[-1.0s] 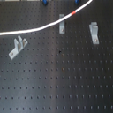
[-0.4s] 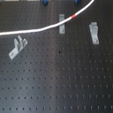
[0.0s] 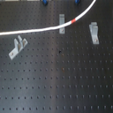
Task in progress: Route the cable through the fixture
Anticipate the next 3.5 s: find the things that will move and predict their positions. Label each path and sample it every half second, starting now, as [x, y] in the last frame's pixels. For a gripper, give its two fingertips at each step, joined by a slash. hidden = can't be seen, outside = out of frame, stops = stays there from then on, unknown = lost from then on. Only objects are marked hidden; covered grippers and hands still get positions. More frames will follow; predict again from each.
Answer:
white cable with red band: [52, 28] [56, 27] [60, 26] [63, 26] [65, 26] [67, 26] stops
robot gripper: outside outside [93, 11]/[92, 7] [90, 13]/[90, 10] [87, 17]/[86, 14] [84, 21]/[83, 17] [84, 21]/[84, 17] [85, 22]/[84, 18]

